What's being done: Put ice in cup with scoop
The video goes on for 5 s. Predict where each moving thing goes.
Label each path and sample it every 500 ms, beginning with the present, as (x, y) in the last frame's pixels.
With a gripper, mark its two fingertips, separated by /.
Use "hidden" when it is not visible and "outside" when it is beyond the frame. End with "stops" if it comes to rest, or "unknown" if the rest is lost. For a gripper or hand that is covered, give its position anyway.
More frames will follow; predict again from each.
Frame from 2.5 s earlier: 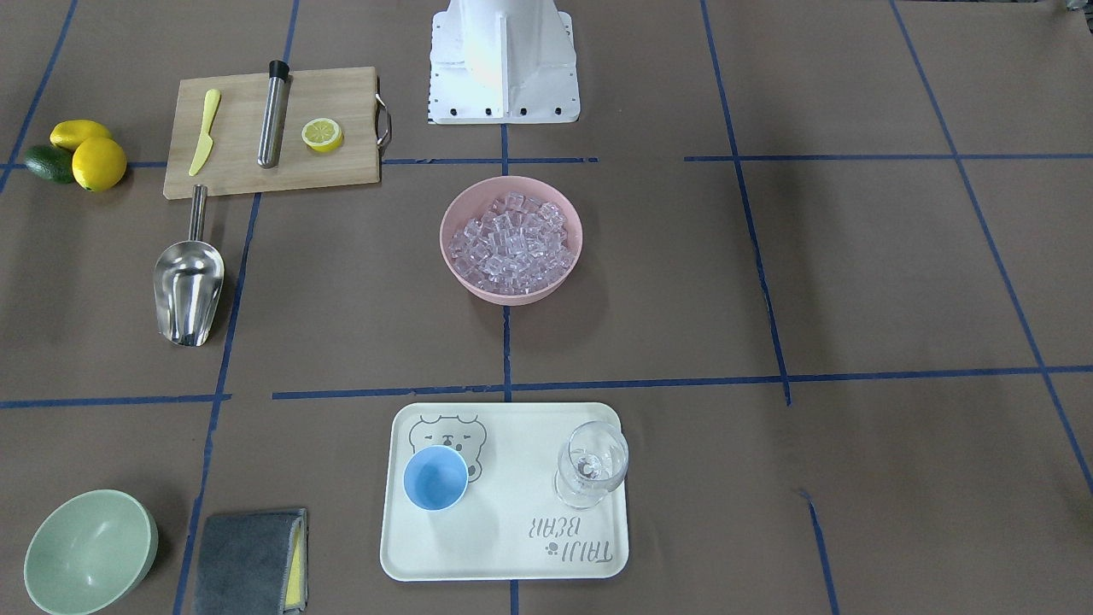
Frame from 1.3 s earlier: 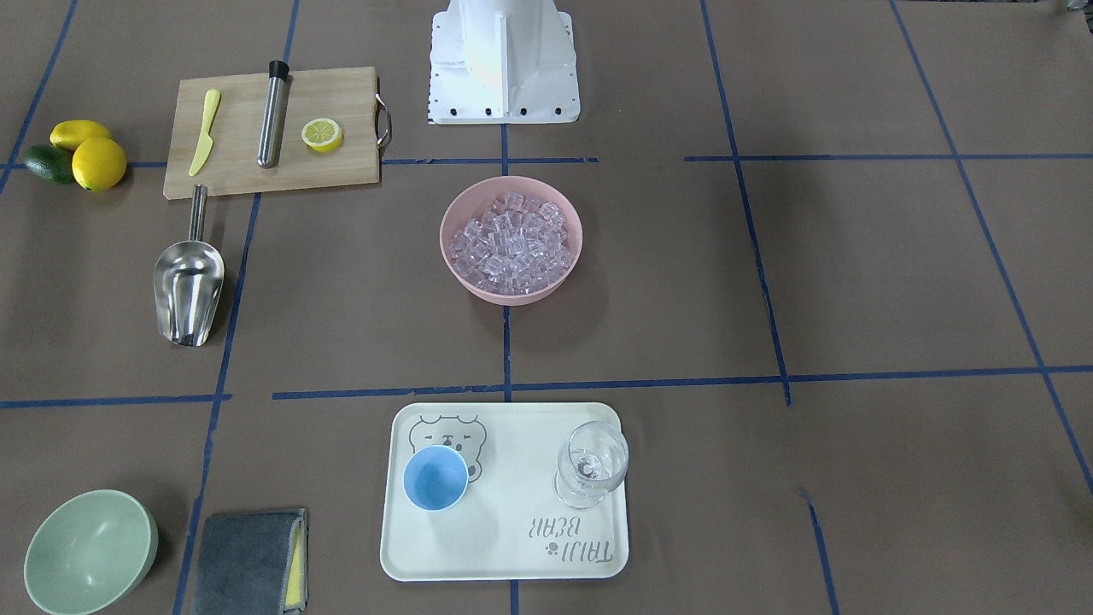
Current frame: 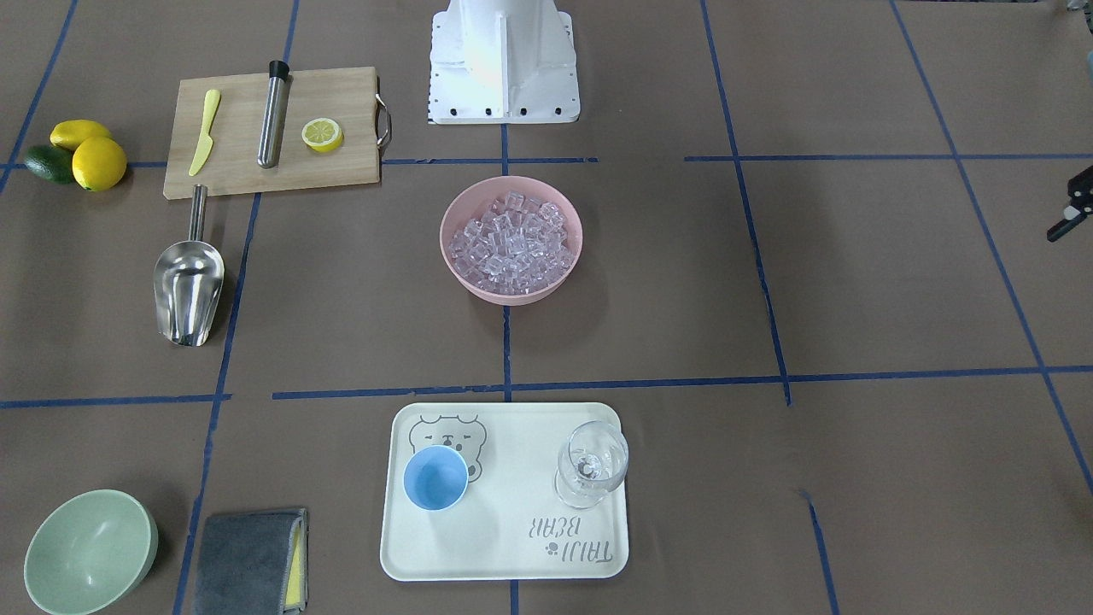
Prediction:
robot's left gripper: outside/(1051, 243) (888, 285)/(848, 217) (680, 278)/(657, 214) (607, 276)/(595, 221) (599, 282)/(592, 232) (586, 280)/(581, 231) (581, 277)/(576, 229) (579, 279)/(573, 231) stops
robot's right gripper: outside outside outside outside outside outside outside (32, 213)/outside (155, 219)/(87, 226) (213, 204)/(150, 209) (231, 208)/(174, 208)

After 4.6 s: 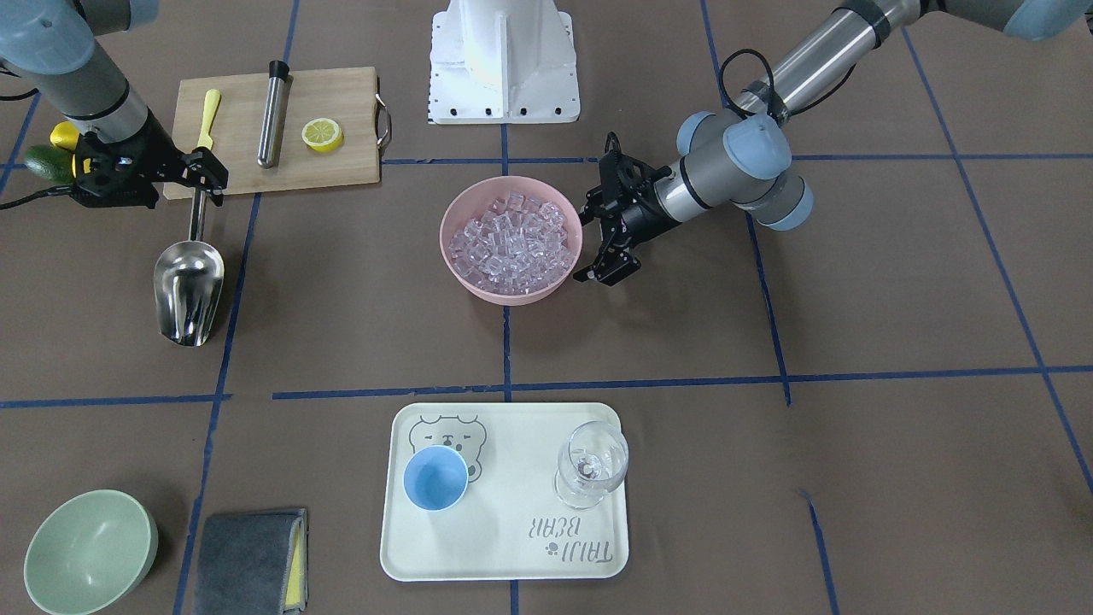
metal scoop: (190, 280) (190, 280) (192, 278) (194, 276) (199, 272) (232, 249) (271, 230) (322, 211) (379, 190) (436, 169) (442, 168)
robot's right gripper: (219, 202)/(158, 205) (232, 212)/(177, 212) (224, 217)/(191, 217) (212, 216)/(198, 216) (217, 209)/(203, 212) (219, 200)/(205, 207) (224, 193)/(212, 202) (280, 170)/(268, 179) (329, 125)/(317, 133) (363, 103)/(353, 111) (396, 102)/(387, 110)

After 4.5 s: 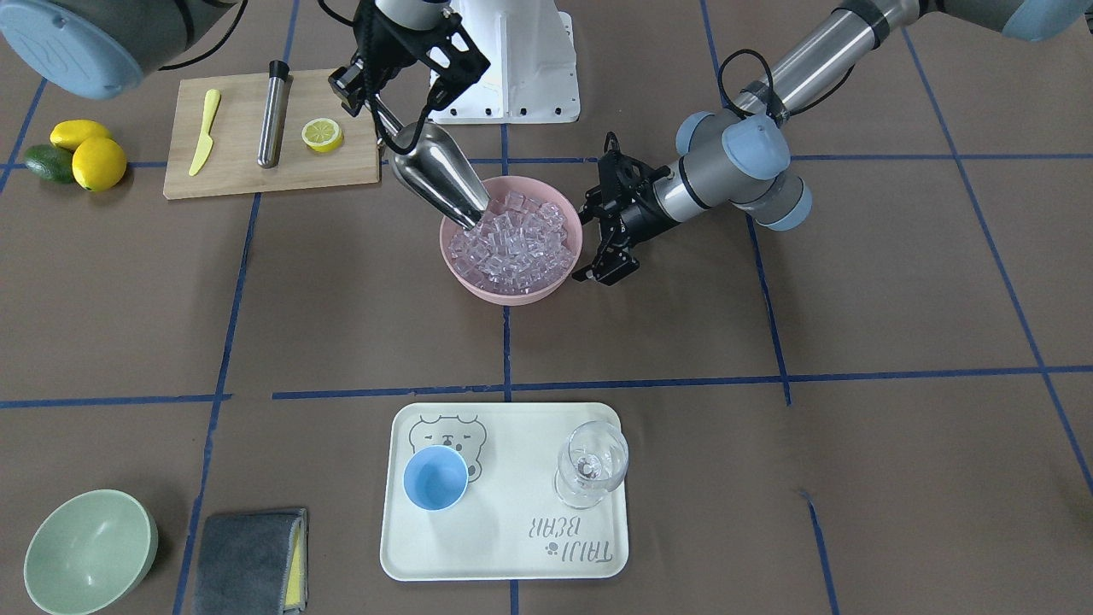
metal scoop: (435, 169) (442, 168) (448, 168) (458, 176) (472, 193) (479, 203) (484, 210) (483, 213) (482, 216) (480, 213) (477, 207)
single clear ice cube: (543, 270) (543, 270) (543, 270) (544, 271) (546, 274) (551, 287) (556, 303) stops
robot's right gripper: (362, 104)/(352, 112) (396, 102)/(387, 110) (393, 94)/(385, 101) (397, 103)/(388, 111) (414, 132)/(407, 140) (422, 149)/(415, 157) (425, 161)/(417, 169) (418, 172)/(411, 180) (416, 182)/(408, 189) (407, 180)/(399, 188) (405, 169)/(396, 177)

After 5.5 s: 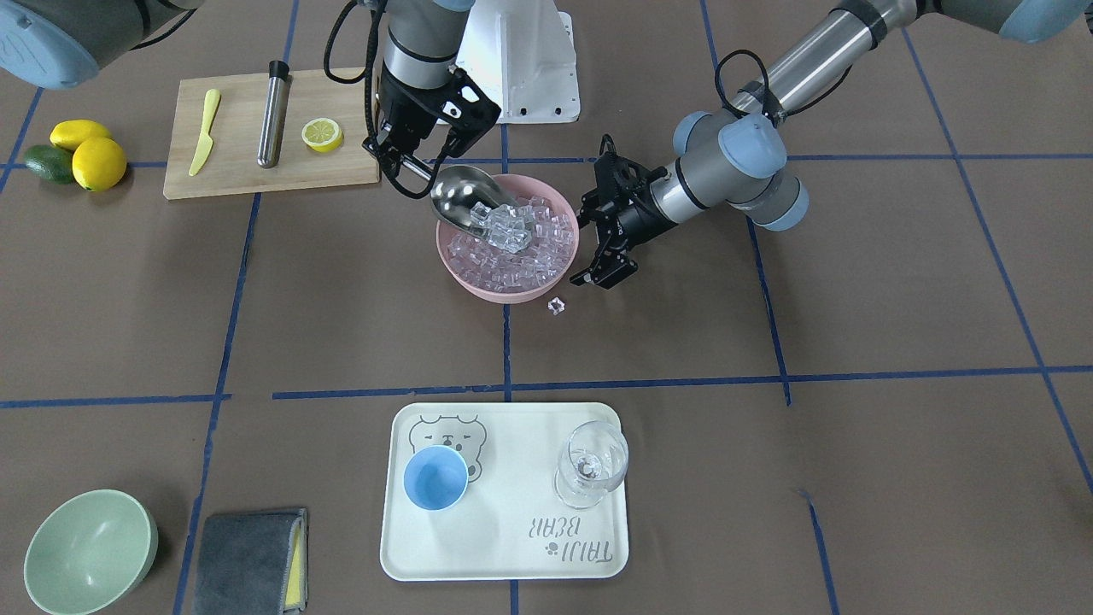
metal scoop: (475, 202) (452, 214) (423, 264) (394, 319) (365, 374) (361, 397) (365, 411) stops
portion of clear ice cubes: (504, 226) (481, 241) (450, 289) (417, 342) (384, 395) (388, 424) (402, 447) (415, 460) (428, 470) (441, 481) (444, 483)
robot's right gripper: (401, 165)/(392, 173) (386, 170)/(375, 177) (347, 195)/(333, 202) (306, 240)/(290, 248) (303, 295)/(287, 303) (299, 312)/(284, 321) (298, 313)/(283, 322) (296, 310)/(280, 320) (288, 313)/(273, 323) stops

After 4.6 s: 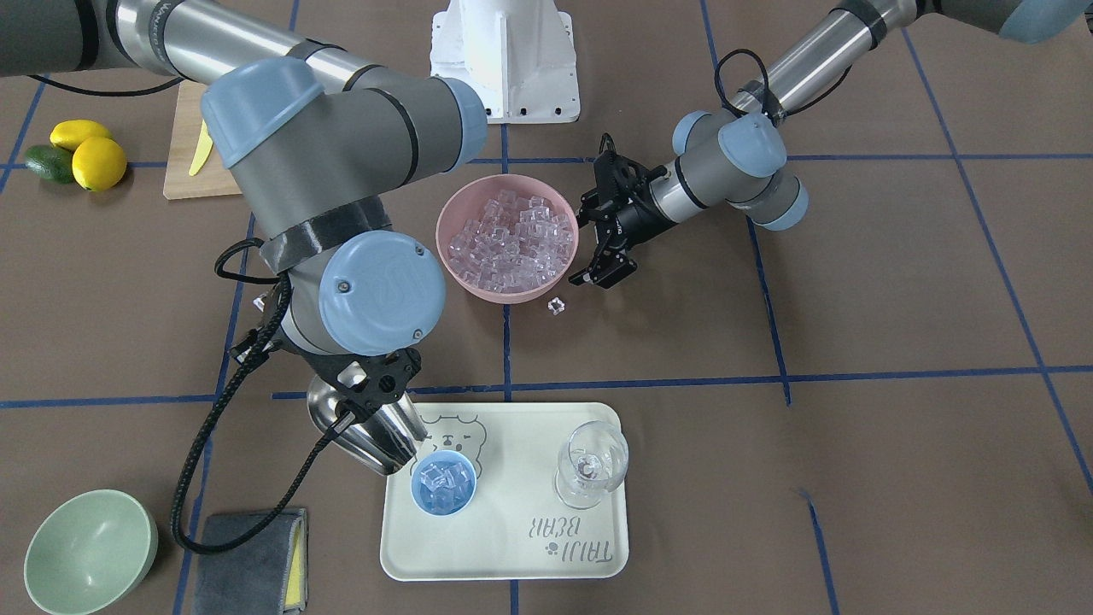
metal scoop: (364, 419) (367, 419) (367, 419) (298, 379) (206, 327) (133, 285) (124, 277) (142, 275) (171, 276) (181, 279) (180, 294)
robot's right gripper: (285, 316)/(270, 328) (288, 316)/(273, 327) (293, 310)/(276, 321) (274, 284)/(255, 293) (221, 222)/(202, 225) (171, 188)/(153, 188) (147, 192)/(131, 193) (183, 209)/(170, 209) (207, 208)/(194, 208) (212, 210)/(192, 211) (245, 231)/(185, 234)

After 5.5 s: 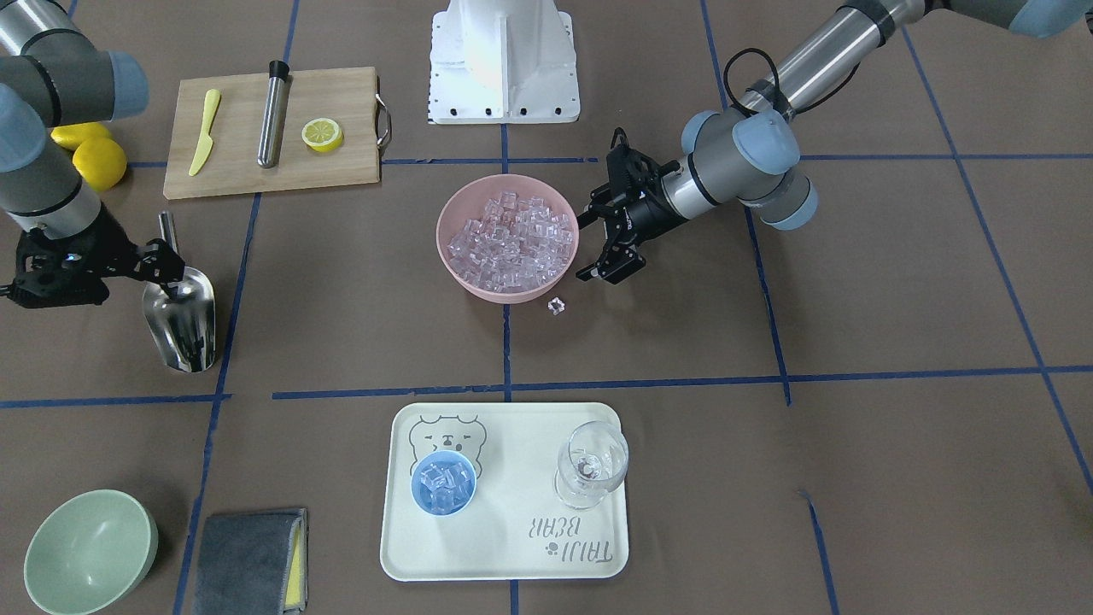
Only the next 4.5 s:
robot's left gripper: (577, 278)/(571, 231) (577, 279)/(572, 231) (579, 280)/(572, 232) (623, 305)/(605, 253) (756, 360)/(713, 308) (1054, 394)/(972, 348) outside outside outside outside
robot's right gripper: (181, 291)/(113, 296) (92, 303)/(19, 310) outside outside outside outside outside stops

